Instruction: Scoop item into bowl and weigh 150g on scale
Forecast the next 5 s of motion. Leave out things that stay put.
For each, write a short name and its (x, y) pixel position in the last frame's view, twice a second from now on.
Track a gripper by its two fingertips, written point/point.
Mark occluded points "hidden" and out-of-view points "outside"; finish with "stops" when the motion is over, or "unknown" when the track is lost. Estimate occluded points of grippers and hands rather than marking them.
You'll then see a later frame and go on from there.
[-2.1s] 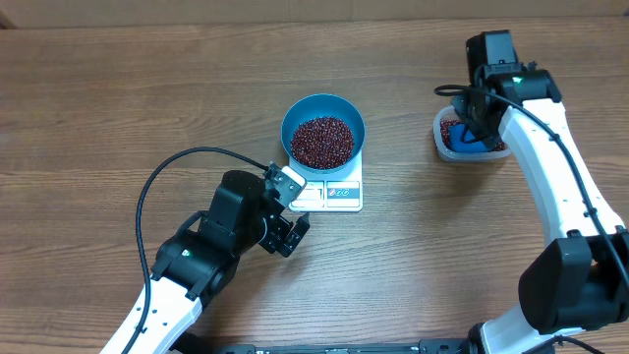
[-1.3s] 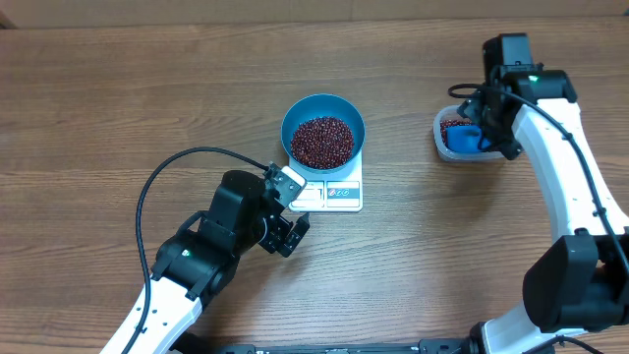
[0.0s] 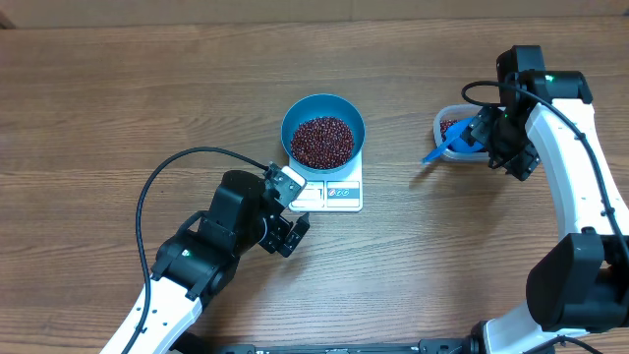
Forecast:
robot's left gripper: (264, 185)/(305, 217) (264, 185)/(305, 217) (264, 185)/(305, 217) (264, 185)/(305, 217) (264, 185)/(305, 217) (264, 185)/(305, 217) (263, 188)/(304, 220) (276, 192)/(315, 223) (265, 199)/(307, 226) (261, 183)/(305, 204) (252, 146)/(299, 159)
robot's right gripper: (475, 145)/(511, 170) (469, 141)/(515, 169) (458, 154)/(509, 174) (462, 150)/(514, 165) stops

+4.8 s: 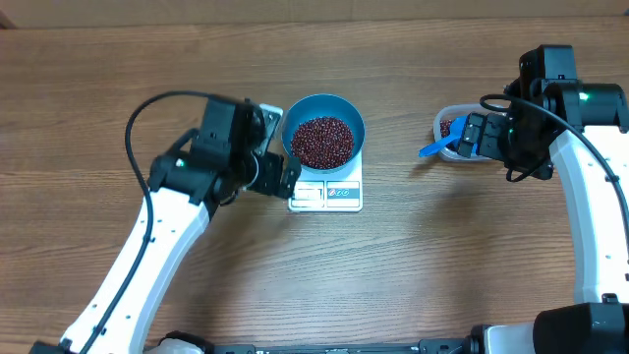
robot's left gripper: (252, 161)/(299, 175) (255, 120)/(302, 136) (257, 102)/(304, 123) (241, 85)/(294, 117) (221, 71)/(282, 112) (191, 94)/(257, 132) (179, 143)/(245, 172) (165, 181)/(228, 196) (169, 194)/(224, 200) (168, 208)/(218, 206) (167, 207)/(218, 207)

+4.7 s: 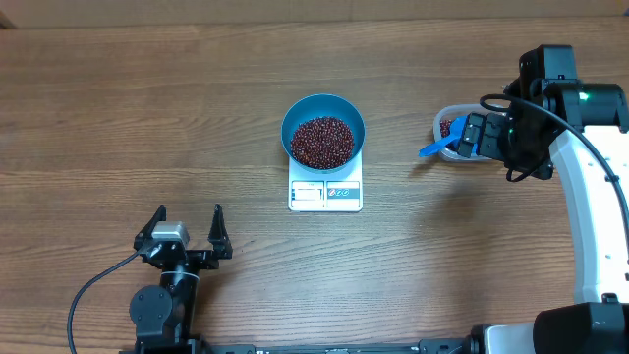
robot's right gripper: (462, 149)/(514, 164) (462, 149)/(514, 164) (462, 149)/(514, 164) (462, 149)/(515, 164) (462, 149)/(514, 164) (457, 123)/(507, 137) (429, 118)/(477, 122) (434, 164)/(482, 159) (432, 196)/(481, 186) (441, 201)/(493, 194) (442, 202)/(495, 193)

